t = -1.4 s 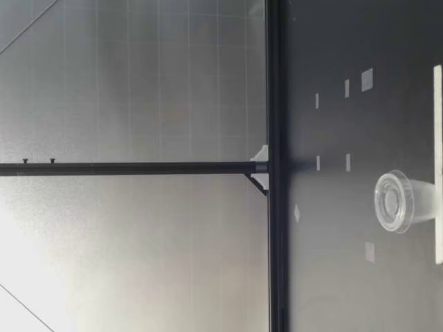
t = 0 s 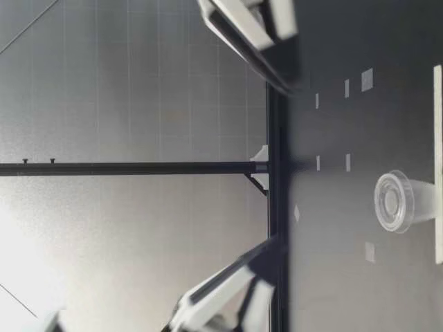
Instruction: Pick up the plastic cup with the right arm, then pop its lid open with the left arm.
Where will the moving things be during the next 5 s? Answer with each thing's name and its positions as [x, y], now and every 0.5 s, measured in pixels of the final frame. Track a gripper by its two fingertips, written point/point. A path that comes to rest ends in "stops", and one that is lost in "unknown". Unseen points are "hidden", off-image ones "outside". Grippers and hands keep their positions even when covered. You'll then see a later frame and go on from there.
clear plastic cup with lid: [406, 201] [406, 201] [406, 201] [406, 203] [406, 205] [406, 208] [398, 202] [265, 165] [173, 150] [162, 160] [197, 154]
right gripper: [299, 82]/[292, 95] [349, 121]/[336, 129] [400, 161]/[380, 162] [424, 183]/[401, 180] [430, 192]/[407, 188] [436, 201]/[413, 196] [432, 198]/[409, 193] [296, 163]/[290, 160] [202, 151]/[207, 151] [191, 166]/[197, 166] [230, 160]/[234, 161]
left gripper: [284, 239]/[277, 236] [325, 230]/[318, 227] [366, 221]/[360, 217] [386, 219]/[379, 216] [392, 223]/[383, 219] [397, 227]/[387, 222] [362, 229]/[354, 225] [214, 256]/[232, 249] [114, 252]/[167, 240] [84, 214]/[169, 201] [79, 216]/[164, 200]

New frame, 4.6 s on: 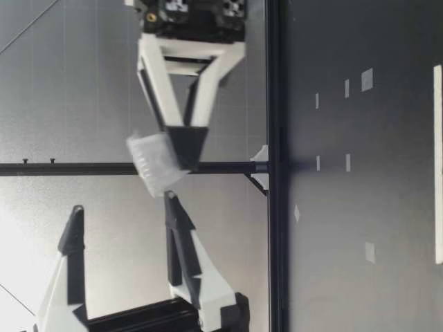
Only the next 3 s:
clear plastic cup with lid: [160, 163] [206, 152] [225, 142] [151, 136] stops
right gripper: [188, 169]/[195, 169] [240, 158]/[244, 159] [262, 150]/[265, 152] [183, 149]/[190, 154] [178, 149]/[187, 154] stops
left gripper: [78, 207]/[170, 193] [80, 219]/[163, 202] [99, 229]/[163, 211] [168, 234]/[183, 221] [160, 233]/[173, 219] [166, 232]/[177, 218] [166, 232]/[177, 218]

